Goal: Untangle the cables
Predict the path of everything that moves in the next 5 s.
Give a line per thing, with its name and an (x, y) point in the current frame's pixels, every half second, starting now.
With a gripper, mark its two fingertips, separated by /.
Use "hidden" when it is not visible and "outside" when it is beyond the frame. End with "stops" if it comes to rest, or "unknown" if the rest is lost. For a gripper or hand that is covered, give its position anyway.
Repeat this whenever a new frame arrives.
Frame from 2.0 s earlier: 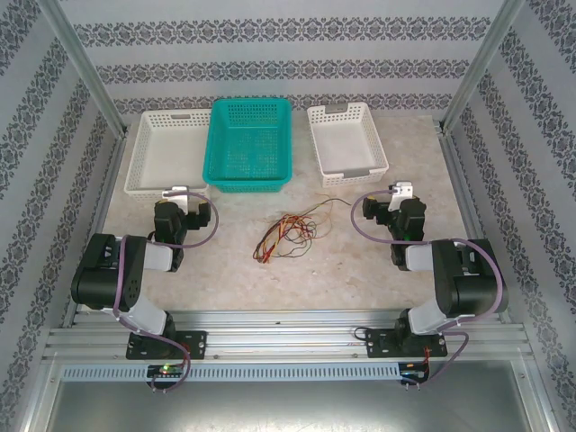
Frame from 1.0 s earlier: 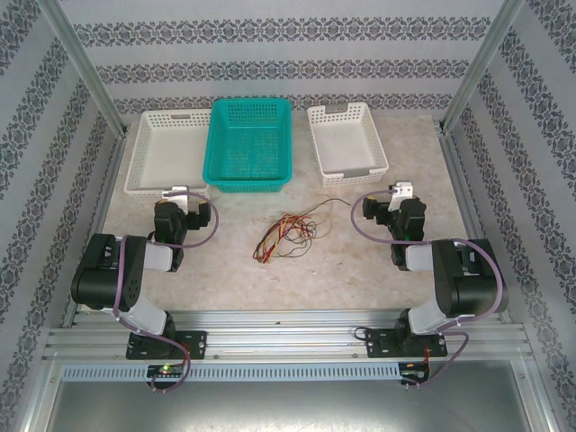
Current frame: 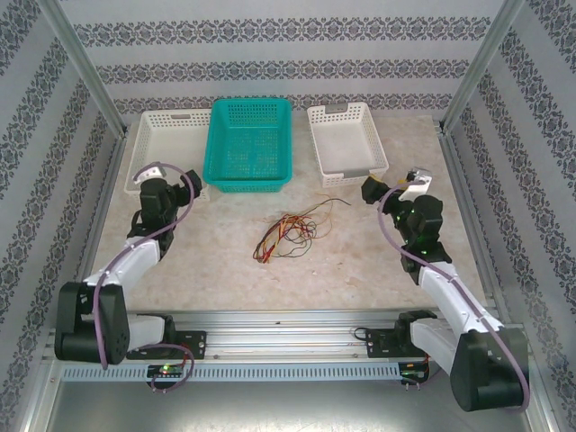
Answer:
tangled multicolored cable bundle: (290, 230) (290, 230) (290, 230) (290, 230) (286, 230) (277, 231) (268, 235) (267, 233) (268, 233) (268, 236) (268, 238)
red cable: (283, 231) (283, 231) (283, 231) (283, 231) (279, 232) (271, 235) (264, 242) (263, 240) (264, 241) (265, 244) (266, 247)
robot's left gripper: (162, 188)/(189, 174) (200, 211)/(222, 197) (216, 252)/(241, 243) (216, 262)/(240, 252) (216, 261)/(241, 252) (226, 260)/(248, 251) (243, 252)/(262, 245) (241, 255)/(257, 247) (251, 246)/(251, 246) (256, 244)/(257, 244) (246, 243)/(247, 242)
robot's right gripper: (371, 176)/(398, 181) (307, 211)/(324, 211) (272, 250)/(288, 249) (268, 241)/(281, 242) (272, 242)/(279, 243) (269, 240)/(269, 240) (261, 246)/(262, 246) (260, 244)/(260, 244) (265, 247)/(265, 247) (295, 248)/(295, 248) (323, 249)/(326, 250)

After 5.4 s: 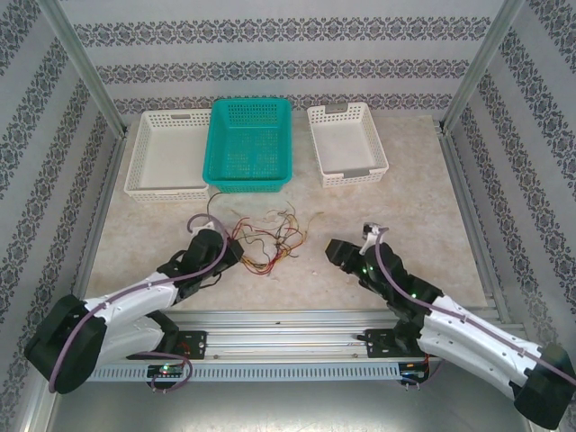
tangled multicolored cable bundle: (267, 240) (274, 247) (280, 252) (283, 253) (288, 252) (296, 245) (296, 244) (295, 246) (294, 247) (287, 247) (280, 248)
red cable: (267, 249) (275, 256) (281, 261) (285, 262) (289, 261) (298, 253) (298, 252) (298, 253) (297, 254) (290, 256) (284, 257)
robot's left gripper: (239, 247)/(240, 247) (262, 247)/(263, 247) (270, 252)/(270, 252) (273, 253)/(274, 253) (271, 253)/(280, 256) (273, 253)/(291, 260) (265, 243)/(283, 242) (269, 244)/(283, 233) (279, 240)/(281, 238) (272, 246)/(273, 246) (259, 246)/(260, 246)
robot's right gripper: (328, 242)/(340, 246) (301, 249)/(313, 249) (288, 257)/(301, 252) (291, 250)/(293, 249) (302, 232)/(302, 232) (313, 222)/(314, 222) (309, 220)/(309, 220) (304, 225)/(304, 225) (304, 226)/(304, 226) (336, 207)/(336, 207) (374, 193)/(374, 193)

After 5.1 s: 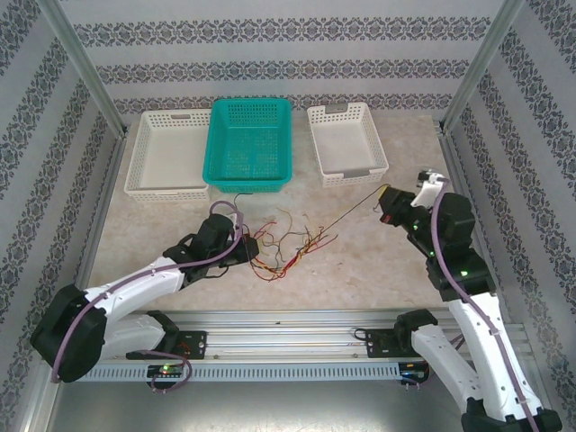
tangled multicolored cable bundle: (278, 248) (271, 245) (272, 253) (281, 256) (278, 250) (278, 248) (279, 247) (281, 248) (282, 250) (289, 243) (283, 251)
robot's left gripper: (257, 247)/(257, 247) (238, 244)/(239, 244) (240, 248)/(241, 247) (261, 242)/(262, 242) (258, 230)/(259, 230) (255, 235)/(256, 235) (257, 235)/(257, 234) (259, 235)/(260, 235) (258, 241)/(259, 240) (256, 242)/(257, 242) (255, 244)/(256, 244)
robot's right gripper: (383, 188)/(383, 188) (414, 189)/(414, 189) (395, 197)/(395, 197) (342, 214)/(354, 216) (327, 237)/(342, 238) (313, 247)/(326, 244) (324, 248)/(337, 250) (323, 242)/(332, 245) (322, 233)/(322, 233) (352, 220)/(352, 220) (346, 225)/(348, 225)

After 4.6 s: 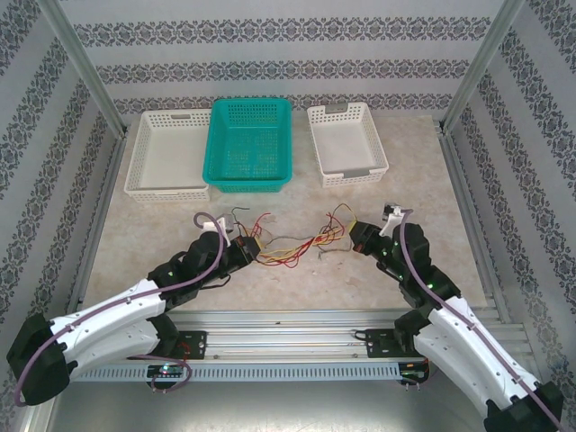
tangled multicolored cable bundle: (290, 241) (282, 253) (280, 248) (283, 244) (274, 235) (273, 236) (283, 242) (296, 238) (311, 228) (319, 218) (314, 221)
red cable: (292, 247) (281, 261) (280, 257) (284, 251) (280, 244) (279, 247) (286, 252) (299, 249) (313, 238) (319, 226) (315, 231)
robot's left gripper: (257, 243)/(258, 243) (252, 251)/(253, 250) (258, 247)/(258, 247) (262, 241)/(263, 241) (263, 252)/(263, 252) (260, 250)/(261, 249) (261, 256)/(261, 255) (264, 257)/(267, 255) (278, 268)/(290, 261) (274, 243)/(292, 249) (275, 243)/(295, 255)
robot's right gripper: (354, 223)/(354, 223) (341, 221)/(349, 224) (310, 252)/(321, 255) (308, 255)/(318, 259) (296, 237)/(306, 240) (301, 234)/(309, 236) (297, 254)/(305, 257) (314, 230)/(314, 231) (340, 219)/(340, 219) (336, 212)/(336, 212) (319, 215)/(319, 215)

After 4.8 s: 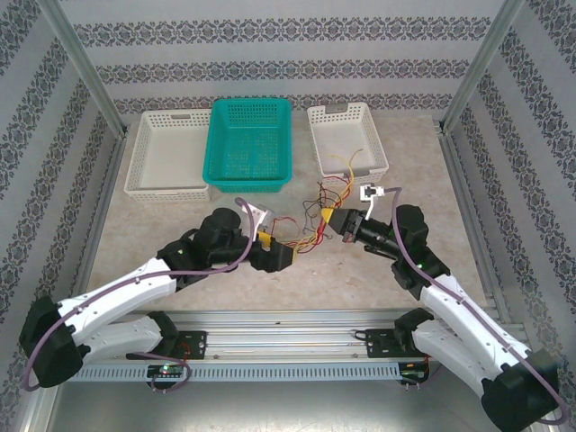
tangled multicolored cable bundle: (315, 220) (313, 223) (310, 224) (307, 223) (292, 228) (285, 226) (284, 224) (283, 223) (273, 221) (259, 205) (270, 187)
red cable: (315, 229) (314, 235) (311, 240) (307, 243) (288, 250) (286, 250) (286, 247) (293, 242) (329, 221) (381, 184) (359, 145)
robot's left gripper: (275, 240)/(295, 252) (262, 228)/(285, 241) (289, 245)/(308, 259) (298, 252)/(304, 257) (298, 256)/(298, 257) (301, 251)/(302, 251) (301, 247)/(301, 247) (302, 246)/(302, 246) (279, 241)/(280, 241) (256, 236)/(256, 236) (277, 207)/(278, 207)
robot's right gripper: (324, 211)/(324, 211) (321, 218)/(321, 218) (315, 223)/(316, 223) (312, 224)/(312, 224) (315, 222)/(322, 218) (299, 250)/(304, 247) (307, 247)/(314, 242) (305, 250)/(307, 249) (352, 220)/(352, 220) (411, 184)/(411, 184) (404, 122)/(404, 122)

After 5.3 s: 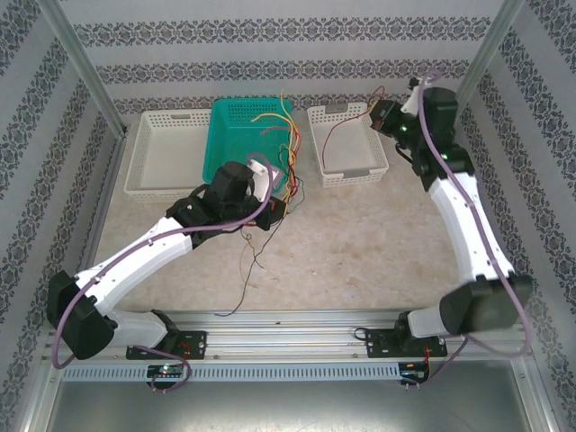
tangled multicolored cable bundle: (277, 176) (275, 169) (273, 150) (274, 142) (276, 150) (275, 150) (275, 150) (275, 150) (280, 153) (287, 159) (292, 162)
red cable: (347, 122) (329, 139) (329, 144) (334, 137) (339, 123) (339, 119) (340, 138) (343, 154) stops
robot's left gripper: (285, 205)/(285, 206) (282, 204)/(283, 204) (286, 167)/(287, 167) (284, 174)/(284, 174) (283, 173)/(283, 173) (282, 174)/(283, 174) (282, 174)/(282, 175) (282, 175)/(283, 175) (285, 178)/(286, 178) (289, 182)/(290, 182) (298, 190)/(299, 190)
robot's right gripper: (375, 107)/(375, 107) (351, 120)/(351, 120) (354, 145)/(354, 145) (363, 123)/(363, 123) (366, 102)/(366, 102) (371, 86)/(371, 86) (355, 120)/(355, 120) (341, 151)/(341, 151) (340, 140)/(352, 144) (313, 172)/(325, 171) (291, 199)/(302, 194)

